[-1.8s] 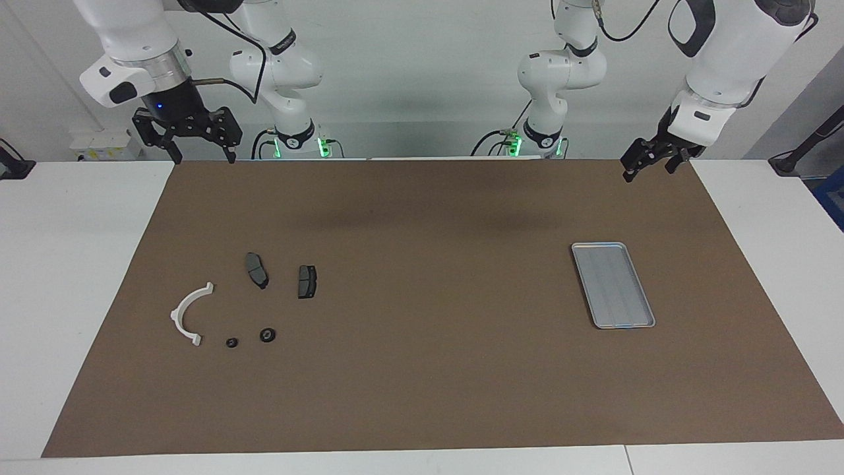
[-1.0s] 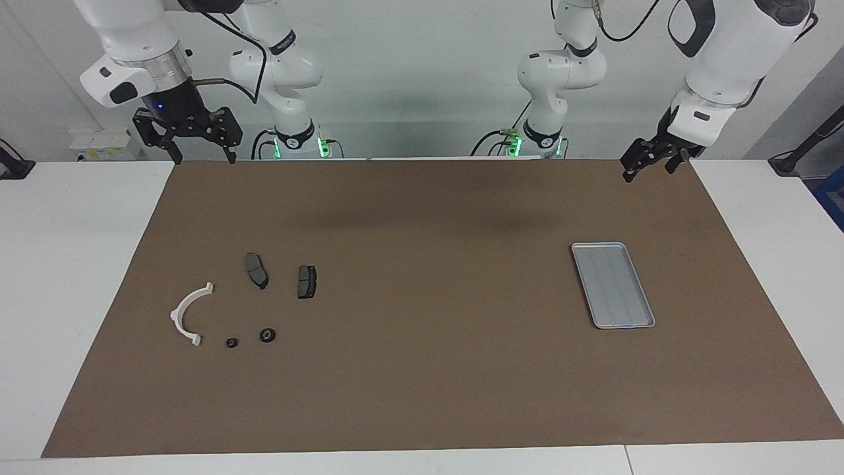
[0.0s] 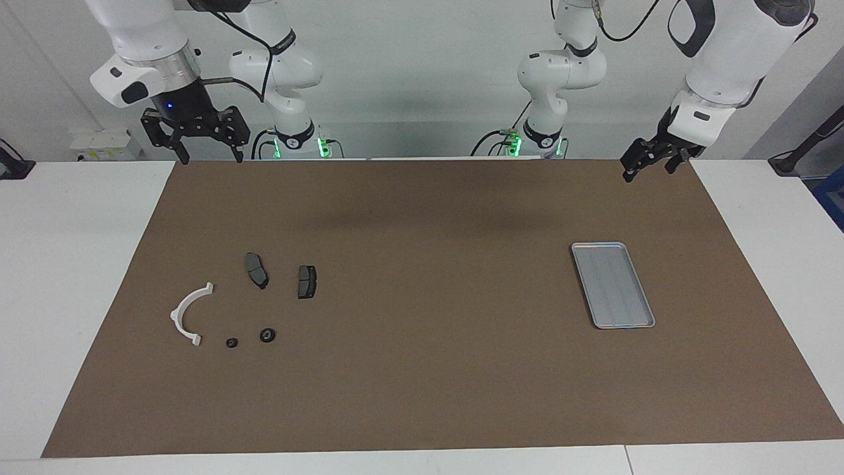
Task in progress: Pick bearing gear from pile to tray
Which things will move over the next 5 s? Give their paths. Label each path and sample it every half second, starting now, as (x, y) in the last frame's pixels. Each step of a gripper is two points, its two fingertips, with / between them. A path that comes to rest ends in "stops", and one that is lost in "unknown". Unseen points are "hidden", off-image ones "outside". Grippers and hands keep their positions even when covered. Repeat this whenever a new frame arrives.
larger black bearing gear: (268, 335) (268, 335) (268, 335) (268, 335) (268, 335) (268, 335) (268, 335) (268, 335) (268, 336) (268, 336) (278, 306)
robot's right gripper: (189, 161)/(239, 160) (185, 187)/(234, 186) (208, 260)/(251, 257) (227, 305)/(267, 305) (241, 330)/(280, 333) (239, 332)/(277, 336) (241, 335)/(279, 339) (244, 334)/(281, 338) (254, 333)/(281, 337) (260, 334)/(274, 336) (255, 320)/(269, 321)

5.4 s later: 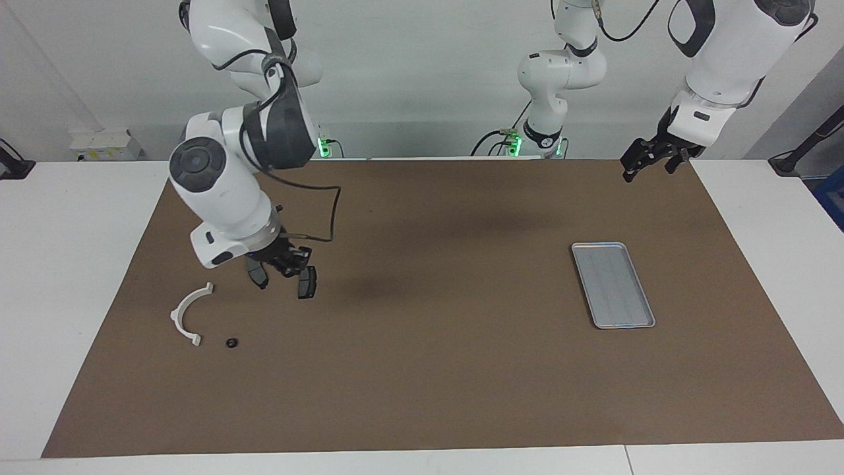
larger black bearing gear: (289, 272) (401, 231) (441, 243) (481, 255) (479, 264) (471, 266) stops
robot's left gripper: (630, 178)/(669, 170) (630, 178)/(669, 170) (630, 178)/(669, 170) (630, 178)/(669, 170) (630, 178)/(669, 170) (630, 178)/(669, 170) (630, 178)/(669, 170) (624, 179)/(663, 170) (537, 205)/(571, 191) (462, 265)/(491, 248) (455, 277)/(482, 261)
robot's right gripper: (283, 268)/(298, 271) (400, 223)/(413, 230) (460, 220)/(472, 227) (477, 252)/(487, 259) (472, 265)/(483, 271) (460, 262)/(473, 270) (386, 243)/(424, 260) (232, 277)/(280, 275) (194, 316)/(238, 312) (206, 327)/(247, 324) (210, 336)/(250, 335)

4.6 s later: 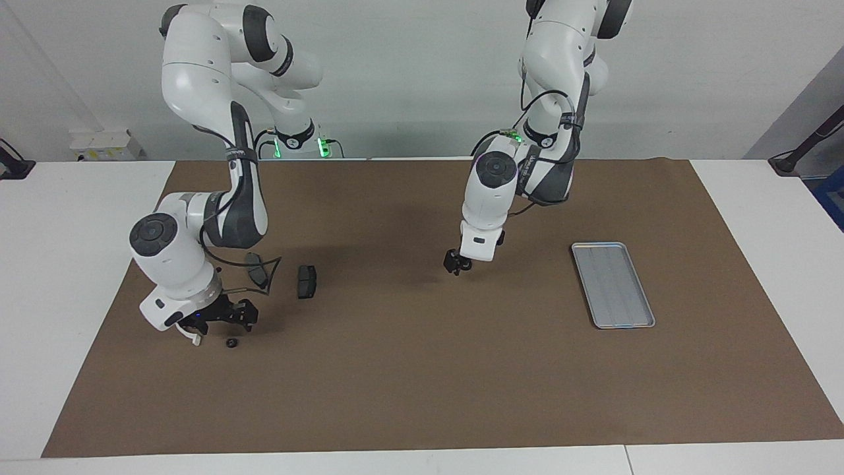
larger black bearing gear: (466, 264) (466, 264) (466, 264) (466, 264) (464, 265) (464, 264) (515, 249) (575, 243) (609, 255) (605, 259) (603, 262)
smaller black bearing gear: (232, 343) (232, 343) (232, 343) (232, 343) (231, 344) (230, 344) (244, 311) (298, 269) (446, 229) (466, 254) (472, 268)
robot's left gripper: (457, 274)/(485, 258) (455, 277)/(481, 262) (451, 274)/(474, 261) (452, 273)/(472, 261) (454, 273)/(471, 263) (459, 271)/(469, 265) (508, 249)/(519, 243) (593, 251)/(606, 249) (607, 259)/(620, 258) (603, 262)/(615, 261) (602, 265)/(614, 264)
robot's right gripper: (207, 332)/(247, 329) (210, 339)/(250, 338) (212, 341)/(251, 340) (216, 344)/(242, 344) (218, 345)/(238, 345) (224, 345)/(234, 345) (224, 323)/(234, 323) (333, 251)/(342, 255) (439, 226)/(447, 231) (470, 254)/(478, 259) (466, 267)/(473, 272)

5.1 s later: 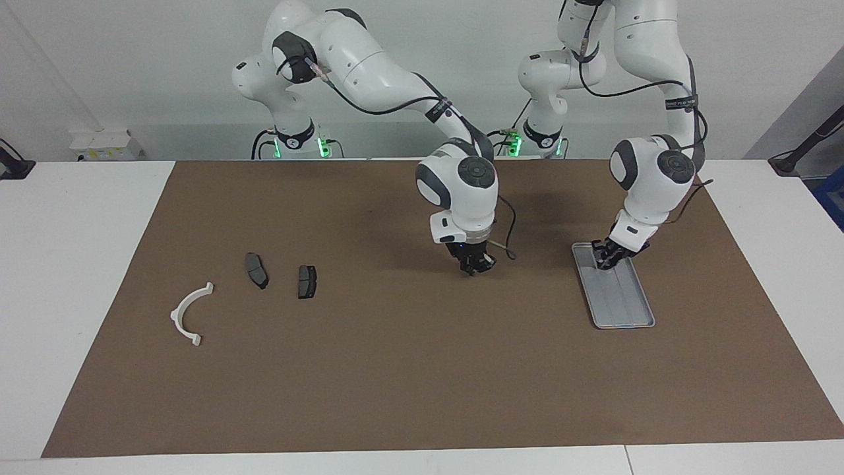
smaller black bearing gear: (471, 270) (468, 272) (467, 270) (467, 270) (467, 270) (467, 270) (465, 270) (462, 270) (481, 270) (549, 270) (609, 280)
robot's left gripper: (602, 265)/(614, 264) (600, 266)/(611, 265) (588, 268)/(617, 262) (506, 264)/(527, 254) (459, 266)/(476, 257) (460, 274)/(476, 265) (462, 274)/(473, 267) (460, 276)/(472, 270) (468, 276)/(475, 272) (563, 269)/(571, 266) (610, 284)/(619, 282)
robot's right gripper: (465, 270)/(472, 274) (460, 270)/(471, 277) (415, 260)/(450, 278) (271, 248)/(319, 250) (212, 244)/(262, 244) (181, 228)/(232, 229) (170, 165)/(222, 165) (180, 157)/(229, 157) stops

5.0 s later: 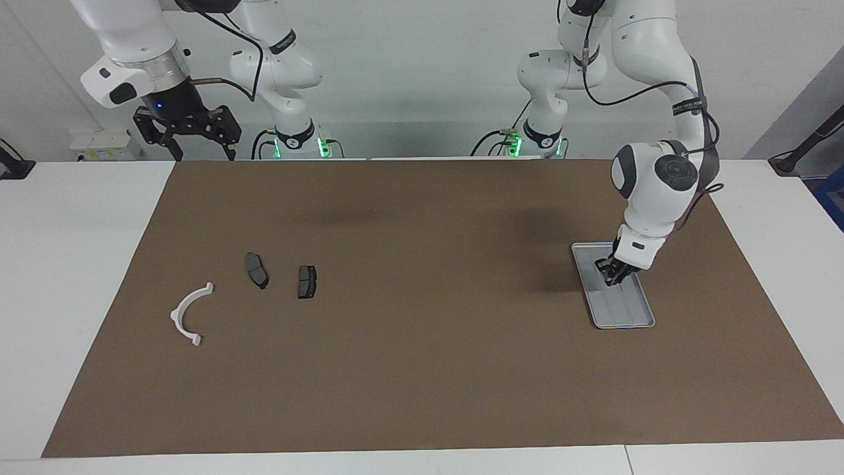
robot's left gripper: (610, 284)/(619, 281) (613, 296)/(622, 293) (613, 296)/(621, 294) (613, 296)/(621, 294) (610, 298)/(630, 293) (629, 239)/(664, 229) (629, 191)/(665, 182) (630, 211)/(667, 203) (627, 211)/(664, 203) (631, 204)/(668, 196) (630, 204)/(667, 196)

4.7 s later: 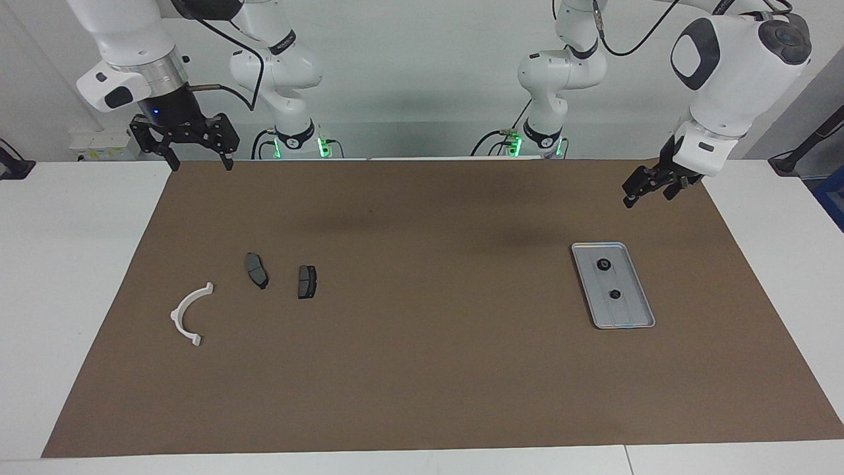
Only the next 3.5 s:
robot's left gripper: (631, 204)/(668, 196) (631, 204)/(668, 196) (627, 200)/(666, 193) (626, 199)/(665, 193) (633, 197)/(673, 190) (640, 195)/(681, 189) stops

